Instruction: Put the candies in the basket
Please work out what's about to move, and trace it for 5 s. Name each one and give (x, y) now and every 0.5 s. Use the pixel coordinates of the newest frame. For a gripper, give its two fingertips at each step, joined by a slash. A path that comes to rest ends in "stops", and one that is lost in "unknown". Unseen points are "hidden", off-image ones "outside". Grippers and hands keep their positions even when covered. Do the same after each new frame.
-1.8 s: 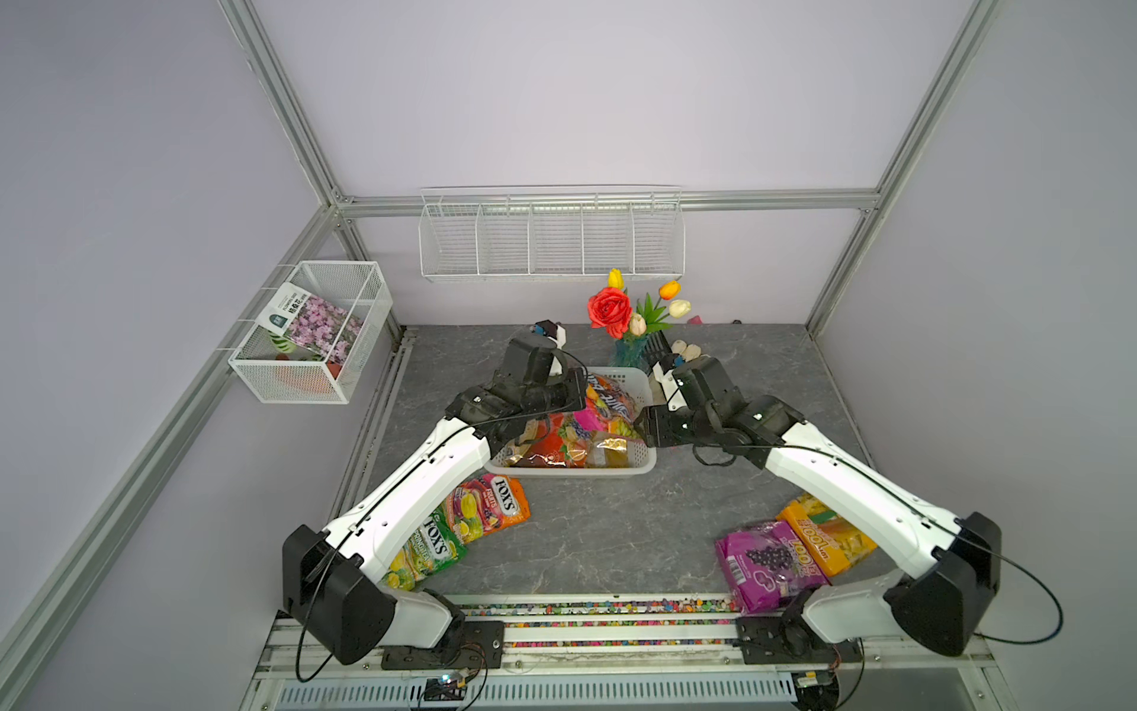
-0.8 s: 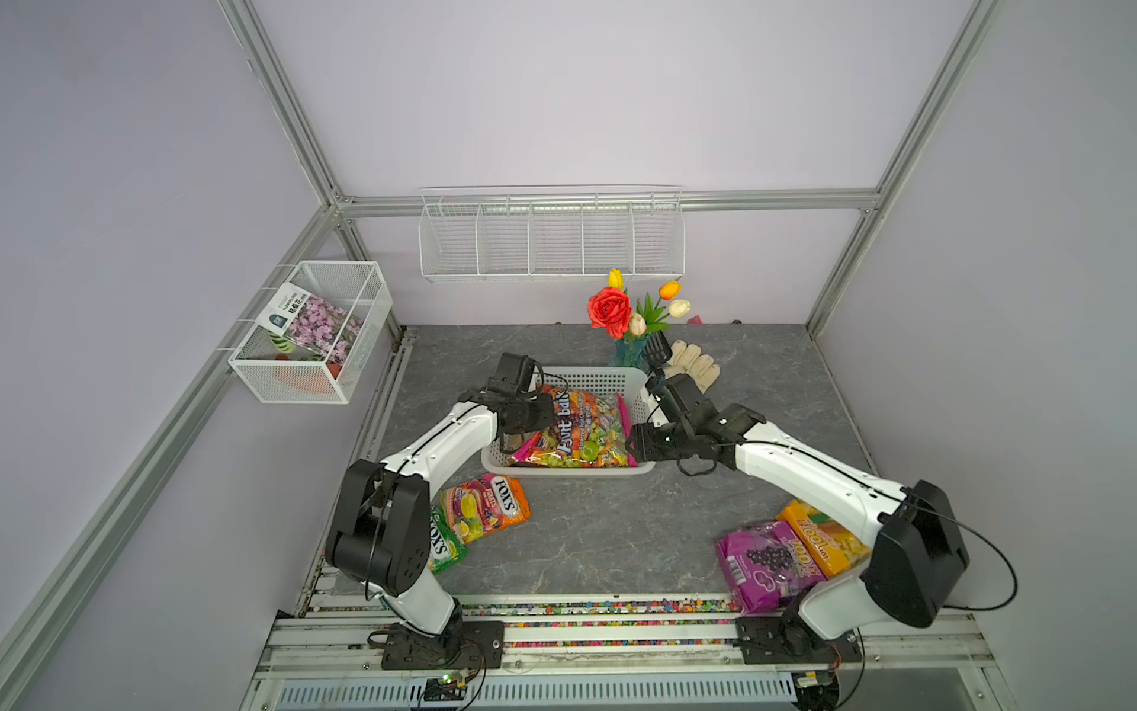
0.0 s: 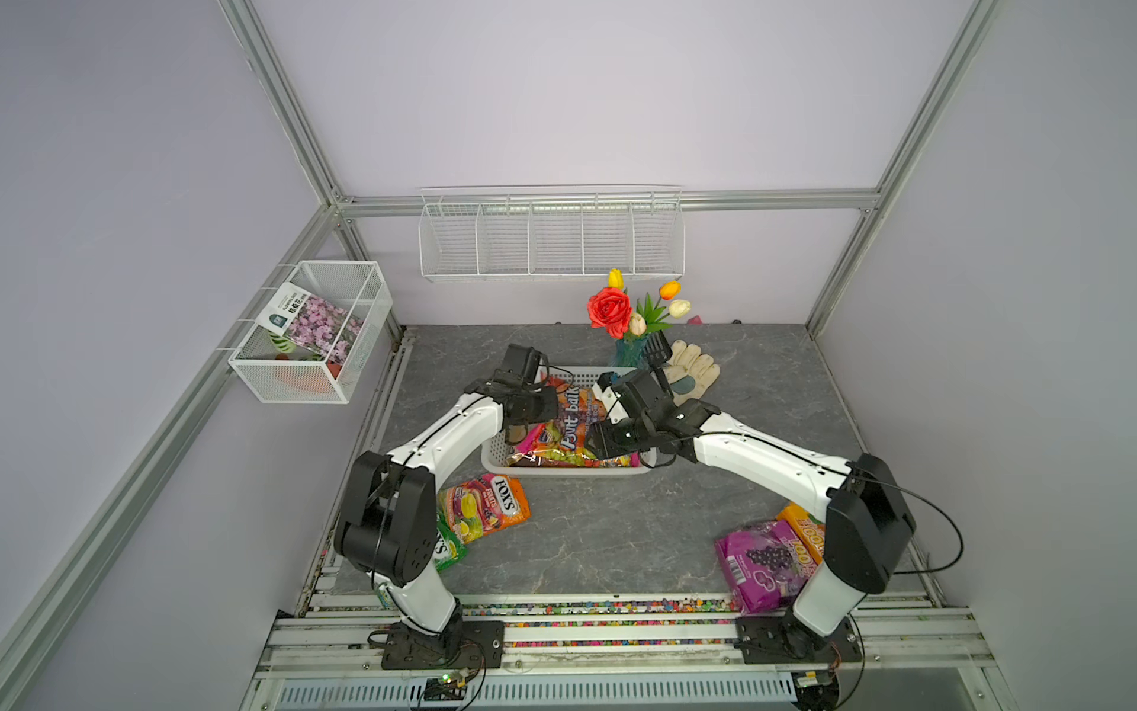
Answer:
purple grape candy bag: (769, 565) (769, 565) (769, 565) (769, 565) (769, 565) (769, 565) (771, 567) (769, 567) (729, 545) (703, 506) (685, 475)
robot's left gripper: (549, 408)/(550, 408) (524, 408)/(535, 406) (516, 425)/(525, 423) (499, 426)/(517, 424) (480, 389)/(503, 382) (484, 383)/(507, 376) (484, 385)/(507, 378) (483, 386)/(505, 379) (484, 414)/(520, 397) (520, 428)/(545, 419) (541, 434)/(560, 430)
robot's right gripper: (584, 444)/(603, 440) (550, 456)/(559, 453) (567, 462)/(576, 459) (616, 449)/(640, 439) (673, 504)/(700, 492) (708, 549)/(726, 543) (710, 551)/(725, 545) (718, 552)/(718, 552) (690, 510)/(690, 509) (693, 466)/(694, 466) (692, 446)/(692, 446)

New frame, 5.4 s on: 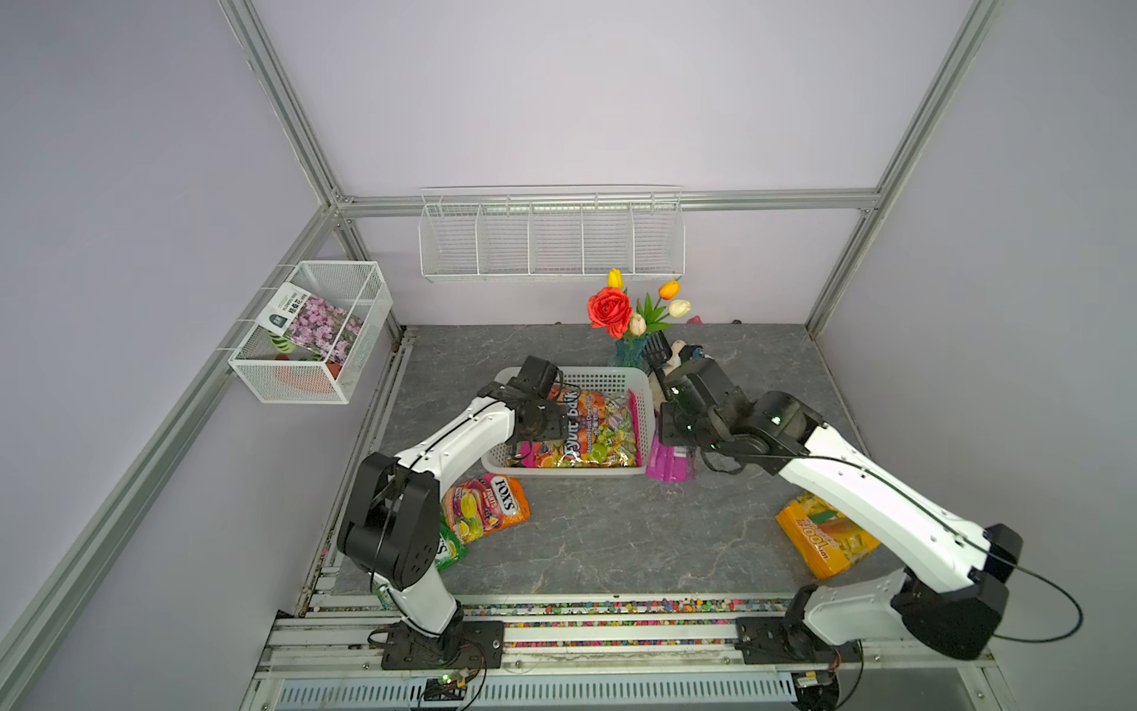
white plastic basket: (568, 421) (568, 421) (579, 421) (590, 421) (615, 441) (634, 459) (640, 472) stops
multicoloured Fruit ball candy bag: (577, 428) (579, 427) (589, 426) (599, 425) (624, 447) (643, 464) (649, 476) stops
purple grape candy bag: (670, 450) (657, 437) (658, 437) (659, 437) (655, 454) (652, 466) (652, 479) (652, 482) (653, 479) (658, 477) (679, 471)
orange Fox's candy bag: (485, 507) (485, 507) (490, 503) (496, 499) (508, 501) (517, 501) stops
red and gold candy bag: (565, 437) (565, 437) (575, 436) (585, 435) (607, 453) (624, 469) (627, 483) stops
robot's left gripper: (525, 433)/(561, 428) (480, 420)/(508, 412) (491, 420)/(502, 418) (511, 419)/(520, 419) (548, 434)/(556, 434) (554, 444)/(561, 444) (552, 451)/(566, 452) (587, 444)/(606, 445) (615, 463)/(633, 463) (641, 428)/(656, 428) (625, 436)/(644, 438)
robot's right gripper: (669, 416)/(670, 416) (622, 398)/(622, 398) (618, 397)/(619, 397) (625, 408)/(625, 408) (631, 406)/(631, 406) (608, 421)/(615, 422) (653, 474)/(687, 464) (691, 527)/(715, 520) (700, 504)/(704, 503) (711, 490)/(712, 490) (735, 484)/(736, 484)

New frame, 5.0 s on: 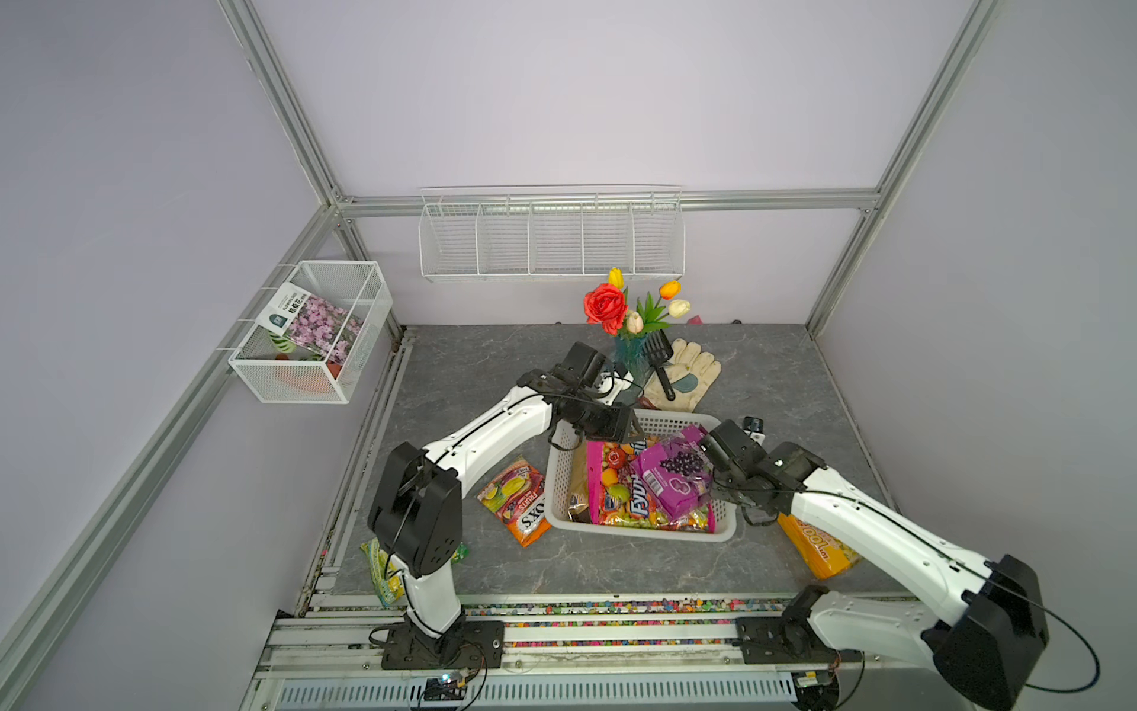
purple grape candy bag: (679, 471) (684, 466) (677, 462) (679, 462) (680, 457) (685, 448) stops
robot's left gripper: (625, 436)/(644, 438) (596, 457)/(615, 461) (608, 456)/(625, 462) (632, 461)/(644, 464) (641, 459)/(643, 459) (649, 431)/(653, 431) (647, 418)/(661, 420) (647, 420)/(664, 425) (633, 451)/(650, 460) stops
robot's right gripper: (735, 484)/(736, 484) (735, 486)/(736, 486) (727, 474)/(727, 475) (727, 472)/(727, 473) (726, 471)/(726, 471) (725, 467)/(725, 468) (722, 466)/(750, 484) (789, 504)/(814, 524) (779, 522)/(798, 535) (783, 517)/(789, 521) (785, 495)/(785, 496)

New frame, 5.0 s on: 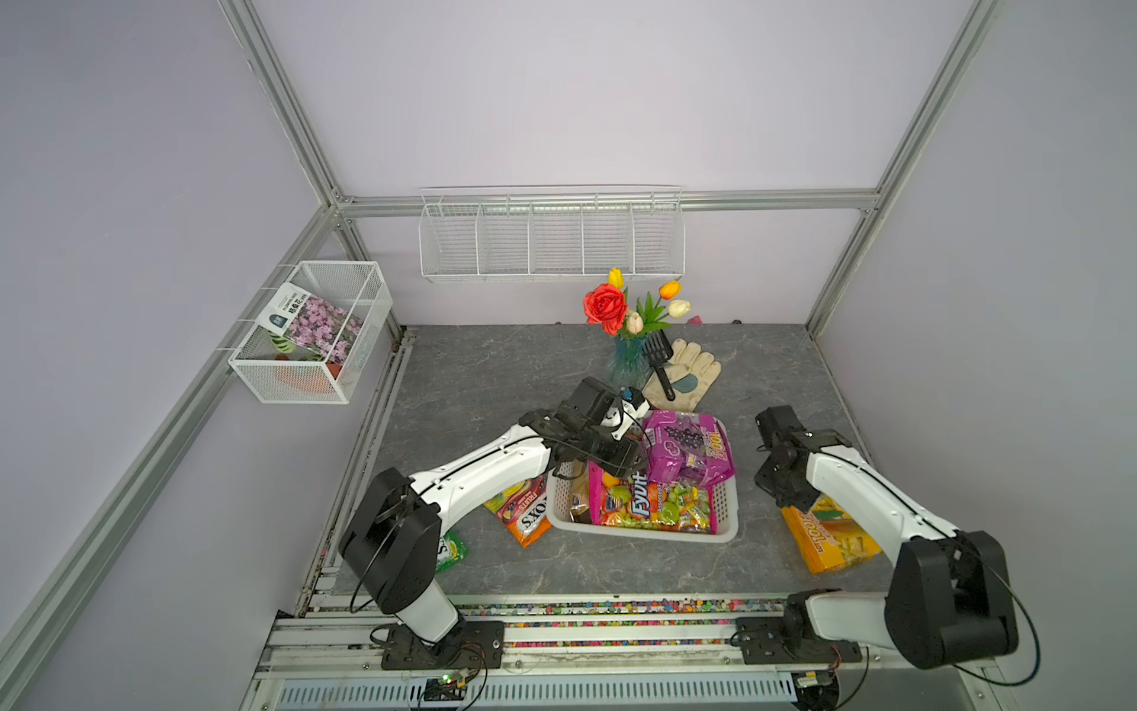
yellow candy bag: (830, 528) (830, 528) (830, 528) (830, 528) (830, 530) (830, 530) (830, 530) (830, 521) (813, 496) (787, 466) (732, 448)
robot's left gripper: (631, 453)/(646, 463) (628, 455)/(644, 465) (629, 459)/(644, 469) (628, 461)/(643, 472) (627, 463)/(642, 473) (626, 464)/(642, 475) (626, 464)/(641, 475) (626, 466)/(641, 476) (614, 461)/(630, 473) (601, 443)/(619, 455) (568, 421)/(590, 429)
robot's right gripper: (785, 495)/(785, 496) (770, 487)/(797, 498) (779, 508)/(789, 509) (783, 507)/(794, 508) (785, 509)/(790, 509) (777, 504)/(801, 504) (786, 506)/(794, 506) (796, 496)/(797, 496) (797, 477)/(798, 477) (802, 440)/(803, 441) (735, 418)/(736, 418)

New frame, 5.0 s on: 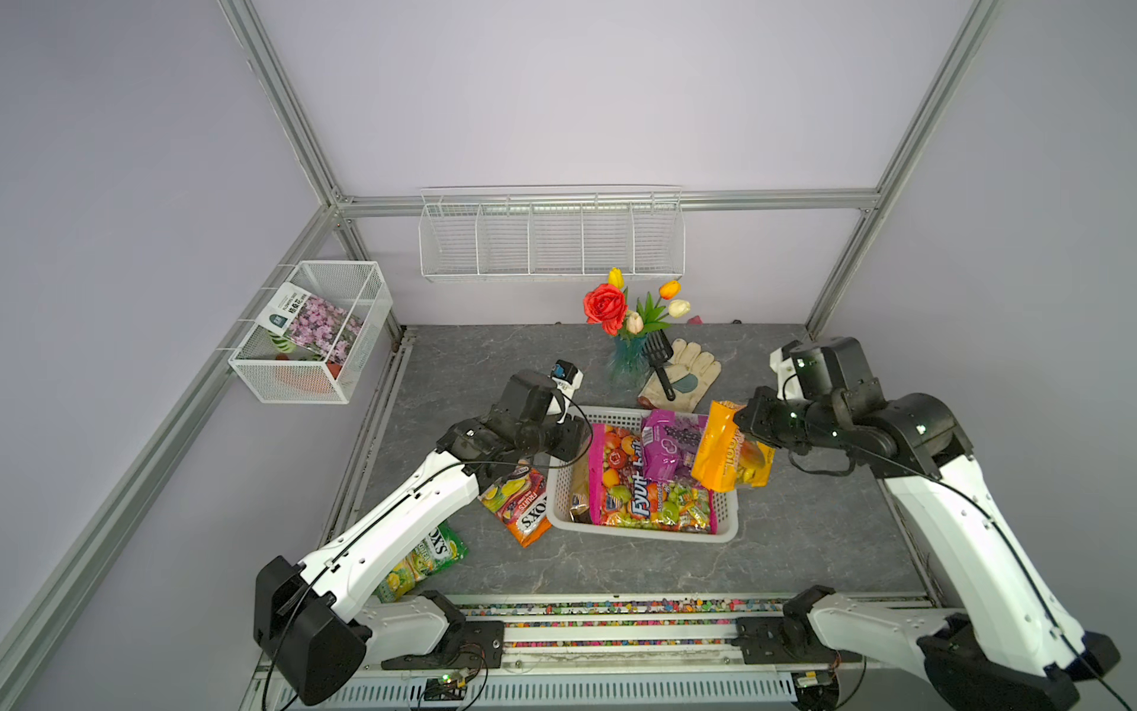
yellow candy bag: (732, 448) (651, 430) (609, 436) (603, 450) (599, 452) (599, 450) (599, 450) (597, 446) stops
robot's left gripper: (568, 421)/(590, 429) (531, 419)/(562, 422) (519, 416)/(550, 418) (528, 426)/(557, 429) (536, 435)/(562, 433) (547, 440)/(571, 436) (560, 428)/(576, 424) (573, 406)/(584, 402) (564, 397)/(580, 393) (534, 398)/(551, 393) (534, 400)/(551, 395)
robot's right gripper: (735, 418)/(736, 418) (651, 380)/(651, 380) (616, 410)/(617, 410) (606, 425)/(607, 425) (579, 409)/(604, 412) (622, 475)/(643, 446) (614, 479)/(626, 443) (613, 458)/(628, 426) (599, 478)/(608, 440) (579, 472)/(582, 436) (586, 453)/(592, 418)

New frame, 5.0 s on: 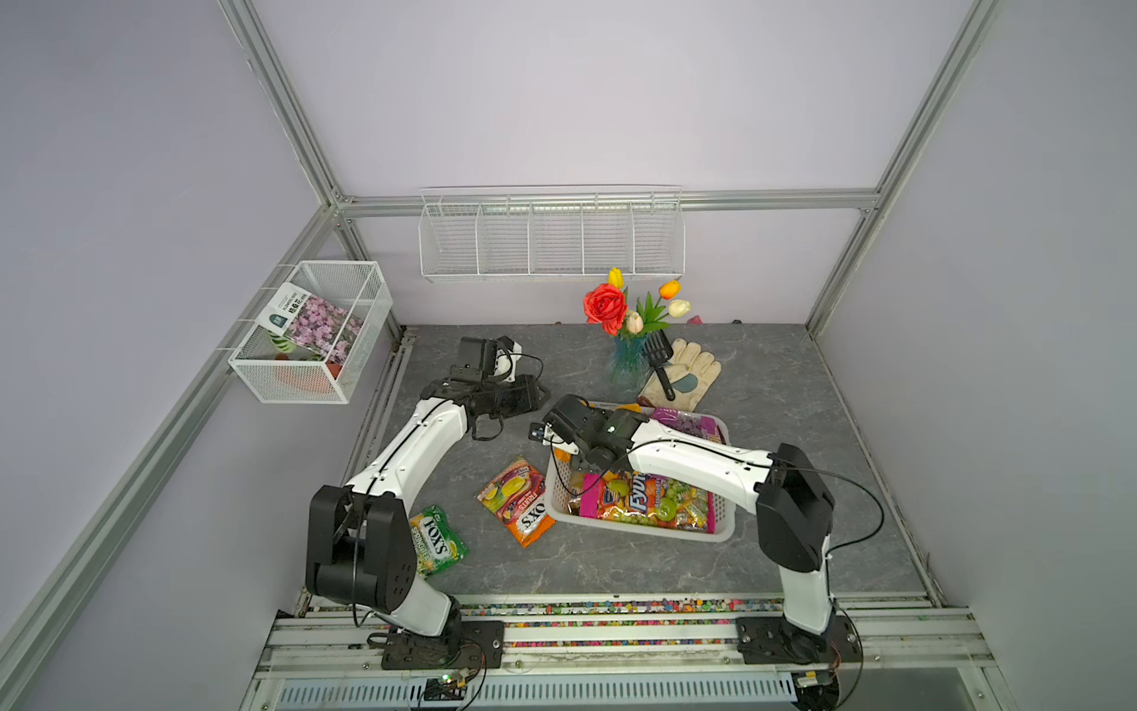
orange Fox's candy bag: (519, 503) (519, 503) (519, 503) (519, 503) (519, 503) (517, 504) (508, 512) (498, 519) (509, 494) (550, 433) (567, 435)
robot's left gripper: (533, 400)/(550, 395) (549, 417)/(566, 412) (579, 430)/(594, 426) (577, 418)/(594, 411) (484, 400)/(504, 387) (466, 426)/(486, 409) (466, 429)/(486, 413) (466, 429)/(486, 413) (472, 424)/(490, 407) (500, 425)/(516, 409) (514, 412)/(530, 399)
robot's right gripper: (585, 452)/(591, 417) (591, 457)/(603, 418) (602, 458)/(618, 422) (572, 513)/(574, 471) (536, 560)/(526, 524) (530, 544)/(520, 522) (525, 538)/(524, 537) (510, 524)/(510, 523) (506, 466)/(506, 465) (565, 398)/(565, 398) (571, 431)/(571, 431)

